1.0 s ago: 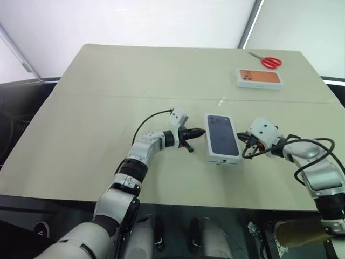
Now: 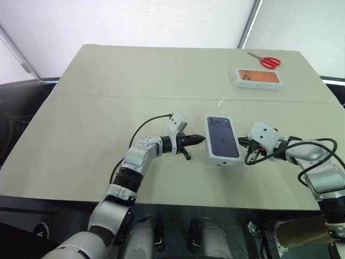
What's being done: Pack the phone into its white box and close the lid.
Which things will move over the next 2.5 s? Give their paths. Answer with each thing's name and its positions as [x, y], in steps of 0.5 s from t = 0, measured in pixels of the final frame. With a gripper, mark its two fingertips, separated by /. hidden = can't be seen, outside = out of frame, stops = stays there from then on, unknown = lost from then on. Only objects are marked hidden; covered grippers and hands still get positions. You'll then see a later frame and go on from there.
left gripper: [205, 138]/[205, 139] [204, 130]/[205, 132] [218, 134]/[219, 135] [207, 138]/[209, 141] [192, 125]/[198, 134] [178, 113]/[188, 127]
right gripper: [238, 139]/[238, 140] [237, 134]/[237, 135] [231, 143]/[230, 145] [229, 137]/[227, 140] [233, 128]/[225, 137] [236, 119]/[224, 134]

